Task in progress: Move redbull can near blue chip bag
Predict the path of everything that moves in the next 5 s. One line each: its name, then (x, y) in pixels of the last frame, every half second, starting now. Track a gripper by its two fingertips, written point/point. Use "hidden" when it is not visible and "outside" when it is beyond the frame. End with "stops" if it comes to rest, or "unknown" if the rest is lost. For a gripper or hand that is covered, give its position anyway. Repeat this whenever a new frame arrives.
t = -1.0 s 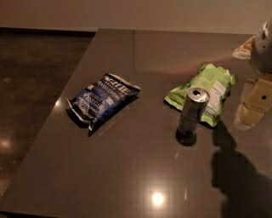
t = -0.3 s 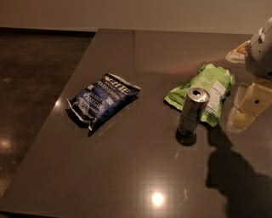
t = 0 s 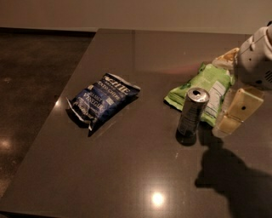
slim Red Bull can: (193, 112) (193, 112) (193, 112) (193, 112) (193, 112) (193, 111) (192, 111) (182, 106) (164, 99) (144, 98) (131, 100)
robot gripper: (213, 63)/(217, 135) (195, 69)/(199, 139) (187, 74)/(191, 141) (186, 76)/(190, 141) (189, 76)/(193, 138) (186, 85)/(186, 124) (184, 91)/(184, 113) (174, 86)/(174, 107) (155, 80)/(156, 100) (134, 80)/(134, 99) (120, 82)/(120, 101)

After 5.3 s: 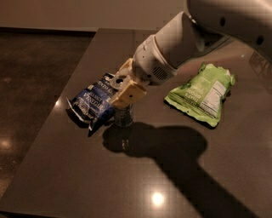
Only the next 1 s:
slim Red Bull can: (122, 102) (117, 105) (113, 108)
robot gripper: (111, 83)/(111, 103) (105, 87)/(105, 107) (100, 90)/(98, 112)

